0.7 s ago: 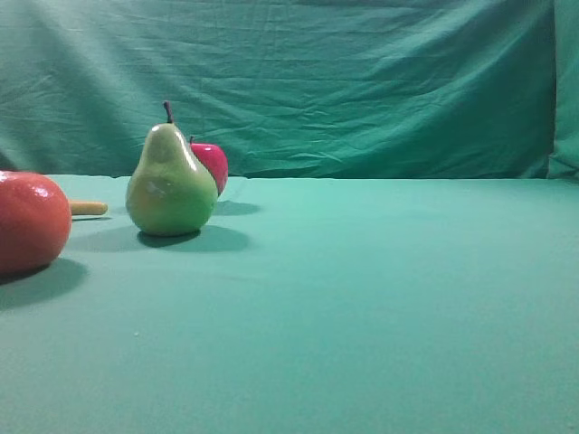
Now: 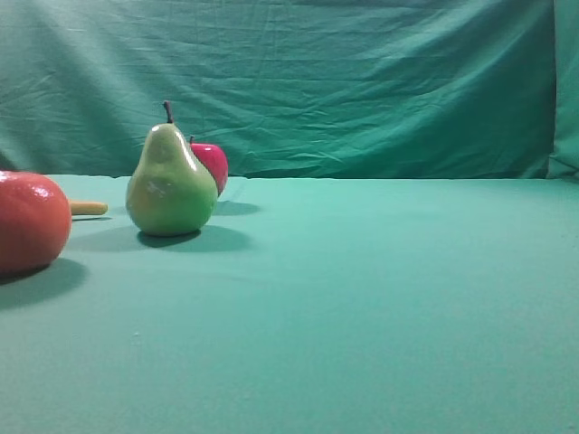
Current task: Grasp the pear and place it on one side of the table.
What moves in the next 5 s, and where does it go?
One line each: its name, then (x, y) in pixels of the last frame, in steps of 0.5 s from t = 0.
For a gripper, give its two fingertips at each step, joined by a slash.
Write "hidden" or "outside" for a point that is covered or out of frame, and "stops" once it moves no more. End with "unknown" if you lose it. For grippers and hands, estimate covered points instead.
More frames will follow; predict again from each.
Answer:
green pear: (171, 182) (171, 182) (171, 182) (171, 182) (171, 182) (171, 182) (171, 182) (214, 176) (369, 153) (524, 131) (561, 153)
black robot gripper: outside outside outside outside outside (281, 55)/(326, 55) (133, 118)/(237, 113) (163, 188)/(254, 172) (332, 166)/(396, 154) (500, 145)/(539, 136) (534, 171)/(577, 161)

